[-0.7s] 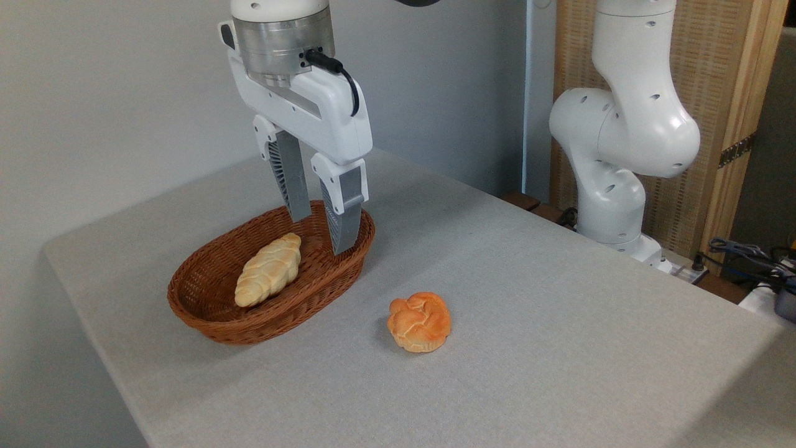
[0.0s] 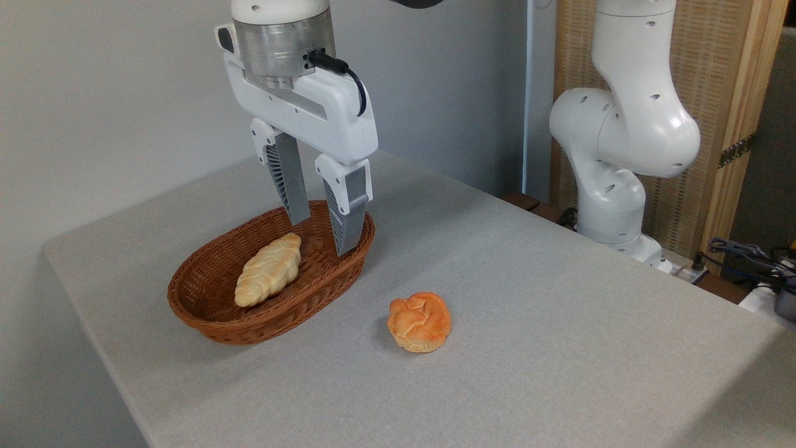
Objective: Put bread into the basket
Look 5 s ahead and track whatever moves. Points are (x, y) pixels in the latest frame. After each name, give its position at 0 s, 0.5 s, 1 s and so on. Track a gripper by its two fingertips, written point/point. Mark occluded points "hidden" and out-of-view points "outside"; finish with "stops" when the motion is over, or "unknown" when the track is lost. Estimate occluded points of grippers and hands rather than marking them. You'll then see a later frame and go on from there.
round orange bread roll: (419, 321) (419, 321) (419, 321) (419, 321) (417, 319) (415, 307) (390, 256) (337, 211) (313, 245) (313, 265) (318, 266)
robot gripper: (298, 223)/(346, 254) (336, 256)/(376, 285) (373, 289)/(407, 317) (403, 316)/(431, 342) (405, 316)/(427, 338) (402, 304)/(421, 323) (376, 252)/(396, 269) (325, 208)/(345, 223) (300, 216)/(329, 236) (297, 212)/(336, 237) (299, 204)/(343, 229)

